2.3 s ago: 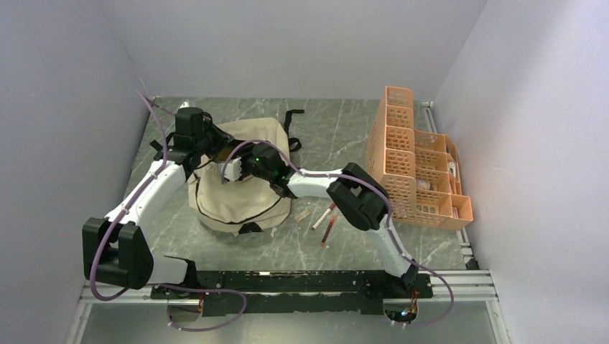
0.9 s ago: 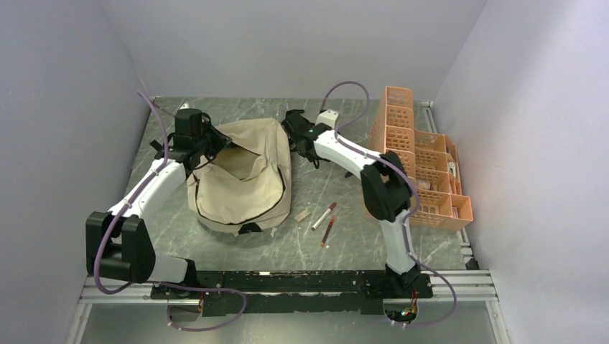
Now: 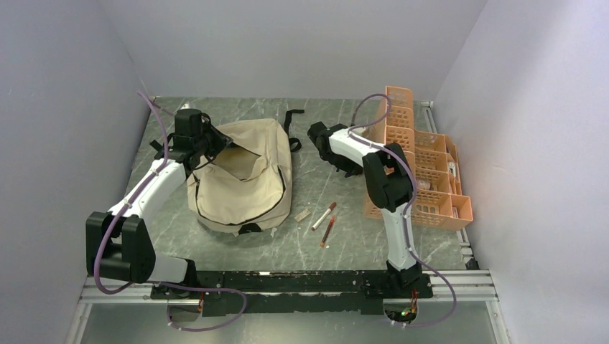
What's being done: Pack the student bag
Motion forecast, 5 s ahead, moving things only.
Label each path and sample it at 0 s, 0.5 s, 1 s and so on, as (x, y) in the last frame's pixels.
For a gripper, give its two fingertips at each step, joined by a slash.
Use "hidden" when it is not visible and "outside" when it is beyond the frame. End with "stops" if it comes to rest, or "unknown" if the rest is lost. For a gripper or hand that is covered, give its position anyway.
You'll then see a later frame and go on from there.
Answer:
small black and blue highlighter: (350, 173) (350, 173) (344, 174) (300, 166) (254, 162) (236, 158) hidden hidden (237, 162) stops
robot's right gripper: (352, 167)/(362, 172) (352, 168)/(359, 172) (343, 166)/(348, 168) (308, 155)/(312, 154) (255, 161)/(257, 157) (232, 161)/(233, 155) (234, 162)/(234, 157) (235, 162)/(235, 152) (247, 171)/(249, 161) (277, 167)/(285, 162) (303, 192)/(313, 194)

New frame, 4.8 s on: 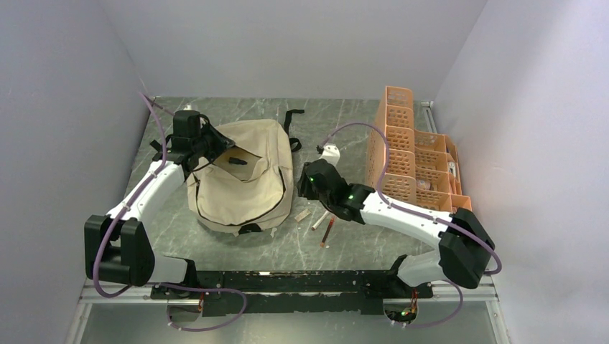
small beige eraser: (303, 216) (303, 216) (303, 216) (309, 219) (307, 219) hidden hidden (236, 172) (228, 167) hidden hidden
robot's right gripper: (298, 184)/(308, 184) (301, 203)/(311, 205) (299, 209)/(311, 211) (300, 211)/(312, 213) (307, 213)/(310, 213) (306, 193)/(307, 193) (267, 154)/(268, 153) (231, 175)/(231, 175) (226, 163)/(226, 163) (232, 157)/(233, 152) (236, 167)/(237, 160)

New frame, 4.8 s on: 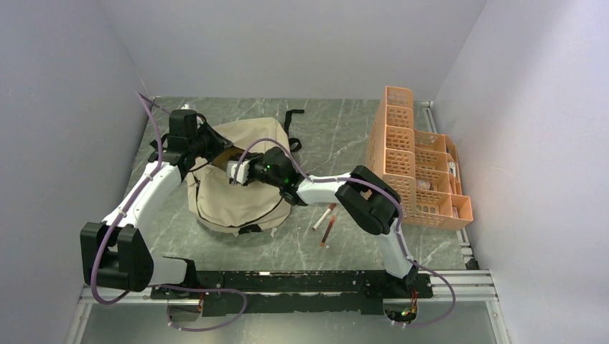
white marker with brown cap: (324, 216) (324, 216) (324, 216) (324, 216) (324, 216) (324, 216) (324, 216) (323, 215) (319, 209) (303, 180) (267, 171)
robot's right gripper: (234, 163)/(235, 156) (242, 171)/(245, 160) (275, 169)/(284, 162) (310, 180)/(328, 181) (322, 200)/(335, 204) (317, 210)/(330, 213) (316, 212)/(328, 215) (318, 214)/(326, 216) (321, 213)/(322, 213) (308, 176)/(308, 176) (263, 161)/(264, 160)

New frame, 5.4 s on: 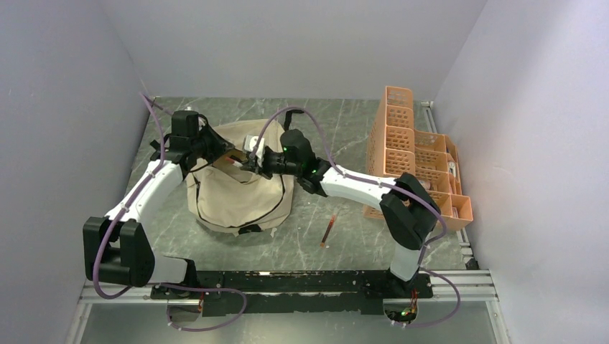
white marker with brown cap: (239, 164) (237, 177) (230, 174) (235, 168) stops
robot's right gripper: (241, 166)/(241, 165) (238, 176)/(238, 175) (231, 173)/(231, 173) (237, 161)/(237, 160) (239, 164)/(238, 156) (246, 178)/(245, 168) (262, 177)/(269, 168) (300, 189)/(311, 190) (328, 214)/(341, 218) (323, 221)/(333, 224) (328, 221)/(330, 221)

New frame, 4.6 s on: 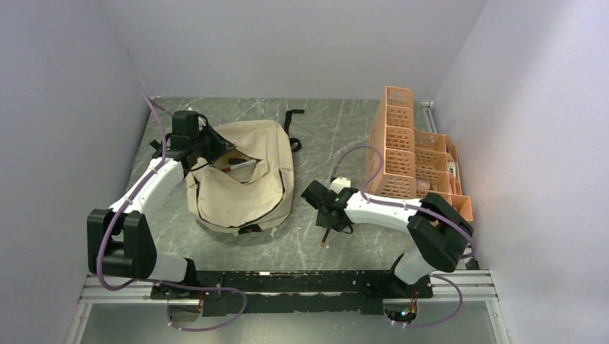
red pen: (328, 231) (325, 230) (320, 211) (288, 168) (254, 175) (240, 178) (237, 173) (235, 167) hidden hidden hidden
robot's right gripper: (324, 222)/(333, 224) (328, 220)/(329, 221) (321, 205)/(322, 205) (285, 154)/(285, 153) (250, 175)/(250, 174) (233, 178)/(233, 177) (230, 173)/(230, 173) (235, 161)/(235, 161) (238, 153)/(237, 152) (239, 155)/(239, 150) (241, 167)/(240, 161)

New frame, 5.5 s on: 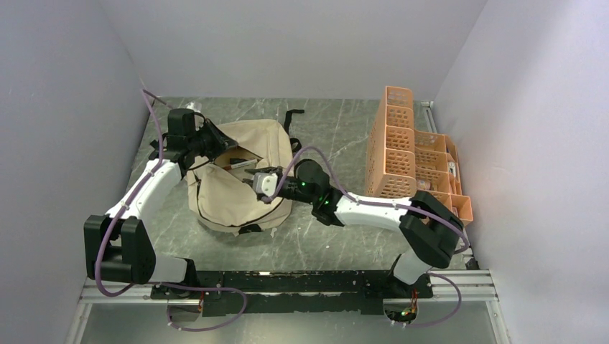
robot's left gripper: (236, 144)/(237, 143) (220, 148)/(232, 142) (197, 164)/(206, 158) (216, 186)/(217, 186) (213, 209)/(214, 208) (203, 192)/(204, 191) (188, 184)/(188, 183) (186, 180)/(191, 175) stops
robot's right gripper: (243, 178)/(244, 171) (250, 150)/(257, 143) (241, 132)/(249, 129) (262, 141)/(266, 140) (277, 155)/(282, 155) (275, 145)/(281, 143) (218, 141)/(222, 138) (225, 166)/(228, 163) (213, 157)/(219, 153) (205, 163)/(213, 157) (199, 168)/(209, 160)

